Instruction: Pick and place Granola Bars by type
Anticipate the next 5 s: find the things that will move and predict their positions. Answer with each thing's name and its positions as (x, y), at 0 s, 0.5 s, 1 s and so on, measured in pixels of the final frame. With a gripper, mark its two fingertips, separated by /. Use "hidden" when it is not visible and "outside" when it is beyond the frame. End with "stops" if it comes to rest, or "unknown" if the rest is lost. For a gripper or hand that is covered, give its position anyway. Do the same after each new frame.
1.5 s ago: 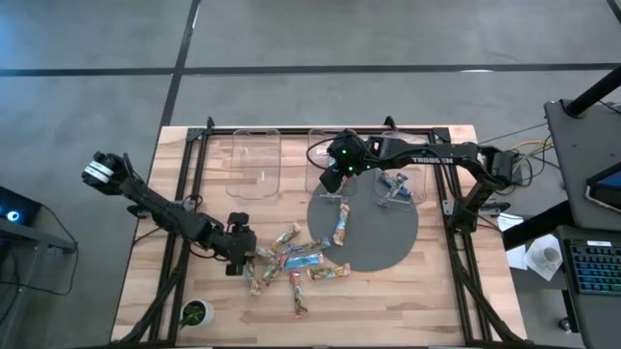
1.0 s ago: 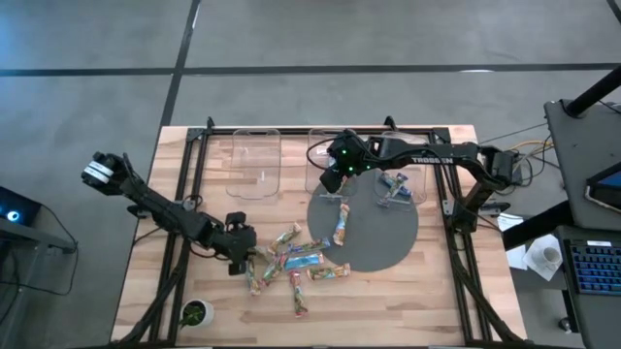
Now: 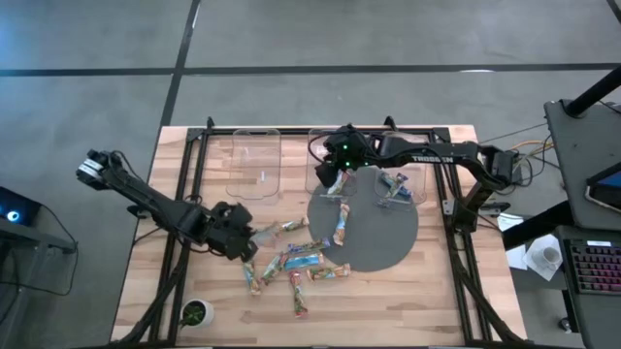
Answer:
green and red granola bar: (264, 233) (268, 205) (272, 177) (298, 162) (325, 159) (325, 183) stops
robot's left gripper: (253, 228)/(255, 230) (253, 195)/(255, 195) (261, 181)/(263, 181) (293, 163)/(294, 163) (319, 163)/(321, 162) (322, 164)/(328, 163) (321, 159)/(327, 160) (308, 160)/(314, 163) (282, 168)/(289, 173) (262, 178)/(269, 181) (235, 227)/(242, 229)
robot's right gripper: (316, 168)/(323, 160) (313, 151)/(319, 141) (322, 133)/(329, 121) (330, 130)/(337, 117) (341, 132)/(348, 119) (358, 138)/(364, 126) (371, 148)/(378, 138) (360, 142)/(367, 135) (341, 139)/(347, 136) (336, 144)/(341, 142) (331, 146)/(336, 144)

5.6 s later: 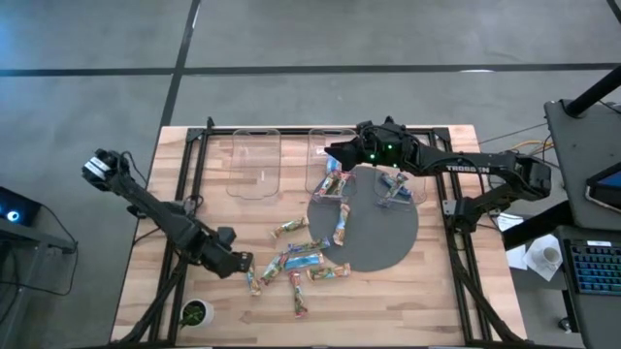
blue and tan granola bar: (251, 275) (252, 275) (254, 275) (254, 274) (255, 269) (256, 240) (246, 178) (252, 162) (262, 165) (271, 171) (273, 173)
robot's left gripper: (233, 267)/(240, 268) (248, 273)/(255, 273) (251, 268)/(261, 268) (247, 269)/(259, 269) (248, 268)/(255, 268) (257, 231)/(259, 231) (243, 173)/(246, 174) (245, 157)/(247, 158) (246, 159)/(253, 161) (249, 163)/(255, 165) (250, 180)/(256, 184)
robot's right gripper: (325, 149)/(330, 146) (324, 150)/(330, 146) (324, 151)/(330, 147) (324, 151)/(330, 146) (325, 151)/(330, 147) (325, 146)/(330, 140) (325, 149)/(330, 143) (326, 149)/(330, 144) (325, 151)/(330, 146) (324, 165)/(327, 157) (312, 190)/(315, 180)

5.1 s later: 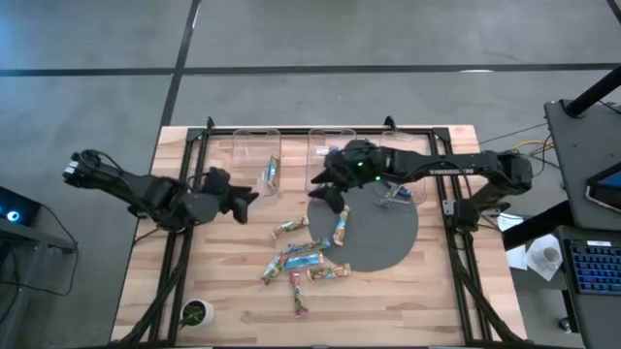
green and brown granola bar: (290, 227) (290, 227) (291, 227) (292, 228) (292, 228) (292, 228) (292, 228) (293, 228) (294, 226) (285, 218) (261, 179)
robot's left gripper: (251, 187)/(257, 192) (238, 195)/(242, 201) (233, 193)/(236, 199) (232, 193)/(236, 199) (231, 193)/(235, 199) (229, 194)/(233, 200) (229, 194)/(233, 200) (229, 194)/(233, 200) (230, 196)/(234, 202) (228, 194)/(233, 199) (223, 183)/(228, 188)
robot's right gripper: (308, 194)/(311, 184) (297, 222)/(299, 211) (295, 234)/(295, 221) (292, 234)/(290, 221) (293, 232)/(292, 219) (290, 229)/(290, 216) (294, 229)/(295, 217) (291, 231)/(293, 218) (294, 232)/(295, 221) (291, 225)/(293, 222) (263, 180)/(265, 178)

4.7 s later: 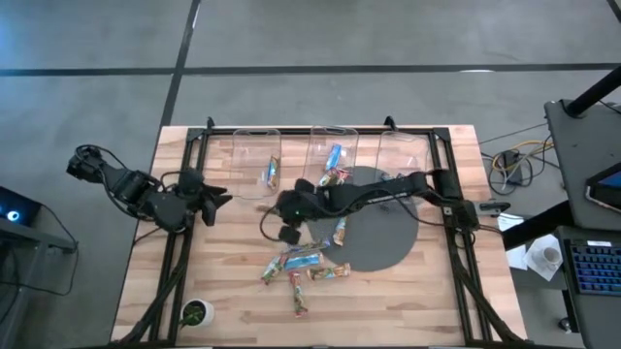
green and brown granola bar: (276, 210) (251, 158) (253, 181) (255, 190) stops
blue and tan granola bar: (342, 224) (342, 224) (342, 224) (342, 224) (341, 224) (339, 224) (337, 224) (318, 210) (288, 188) (262, 171) (259, 177)
robot's right gripper: (280, 214)/(281, 210) (250, 174)/(253, 173) (255, 187)/(261, 180) (320, 206)/(327, 197) (339, 233)/(348, 229) (334, 230)/(345, 229) (329, 231)/(340, 230) (333, 232)/(335, 232) (286, 184)/(288, 184) (259, 172)/(262, 171) (260, 190)/(268, 182)

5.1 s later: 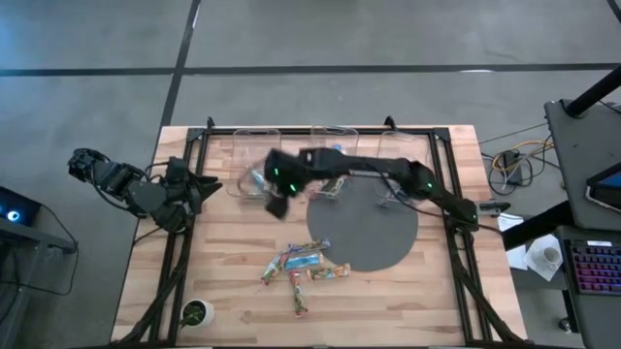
robot's left gripper: (222, 181)/(226, 186) (221, 181)/(225, 187) (221, 181)/(225, 187) (220, 181)/(225, 186) (221, 182)/(225, 186) (221, 182)/(225, 186) (222, 184)/(227, 189) (222, 184)/(227, 189) (222, 184)/(227, 189) (222, 185)/(227, 190) (247, 209)/(250, 212)
robot's right gripper: (271, 205)/(277, 194) (317, 250)/(314, 236) (305, 245)/(308, 230) (332, 265)/(333, 251) (332, 279)/(330, 265) (330, 279)/(329, 265) (328, 281)/(326, 268) (324, 279)/(324, 271) (315, 257)/(315, 256) (340, 270)/(341, 265) (358, 265)/(360, 251)

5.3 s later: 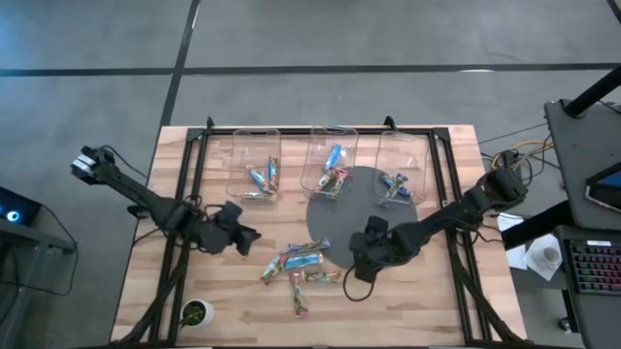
green and red granola bar: (275, 269) (275, 269) (275, 269) (275, 269) (275, 269) (276, 269) (277, 269) (276, 253) (291, 196) (317, 150) (333, 153)
robot's left gripper: (256, 230)/(260, 233) (264, 241)/(268, 244) (264, 260)/(269, 264) (265, 275)/(270, 279) (265, 273)/(272, 277) (264, 271)/(274, 279) (268, 272)/(275, 277) (268, 266)/(269, 267) (293, 191)/(295, 191) (315, 162)/(316, 162) (326, 160)/(331, 161)
robot's right gripper: (355, 256)/(359, 242) (351, 264)/(353, 250) (354, 265)/(355, 252) (357, 269)/(357, 256) (357, 269)/(357, 256) (356, 270)/(356, 257) (357, 269)/(357, 256) (357, 269)/(358, 256) (359, 256)/(363, 244) (353, 245)/(360, 236) (353, 243)/(360, 235)

